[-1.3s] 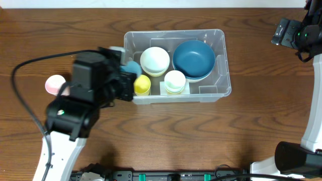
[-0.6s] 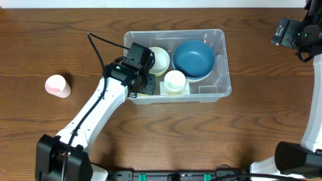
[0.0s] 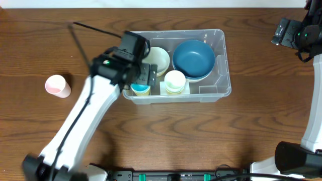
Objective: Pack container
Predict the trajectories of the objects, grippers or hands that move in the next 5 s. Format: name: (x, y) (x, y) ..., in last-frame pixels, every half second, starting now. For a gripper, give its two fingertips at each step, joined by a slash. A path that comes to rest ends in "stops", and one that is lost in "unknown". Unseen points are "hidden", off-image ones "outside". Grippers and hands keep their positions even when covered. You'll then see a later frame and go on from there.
pink cup: (58, 86) (59, 86) (61, 87) (62, 87) (72, 92) (94, 73) (118, 60) hidden (140, 81) (140, 82) hidden
robot's left gripper: (125, 68)/(152, 73) (51, 54)/(83, 46) (48, 76)/(73, 67) (68, 90)/(86, 82) (83, 90)/(83, 90) (108, 76)/(108, 76) (118, 54)/(119, 54) (144, 71)/(145, 71) (145, 80)/(145, 80) (138, 81)/(153, 84) (133, 84)/(154, 88)

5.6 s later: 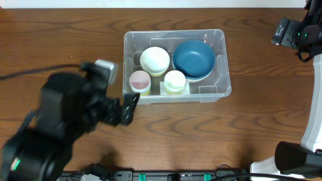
robot's left gripper: (107, 84)/(138, 95) (62, 130)/(99, 139) (37, 172)/(78, 173) (43, 163)/(82, 161) (55, 128)/(91, 127) (71, 100)/(104, 102) (81, 93)/(112, 96) (90, 95)/(117, 98) (95, 101)/(121, 103) stops

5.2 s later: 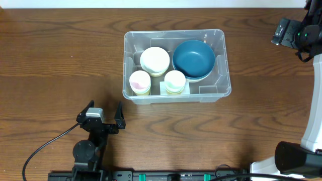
robot's right gripper: (280, 34)/(313, 44) (282, 33)/(316, 43) (280, 83)/(317, 94) (270, 110)/(304, 121) (253, 97)/(284, 98) (250, 95)/(280, 94) (243, 95)/(271, 94) (235, 100)/(261, 101) stops

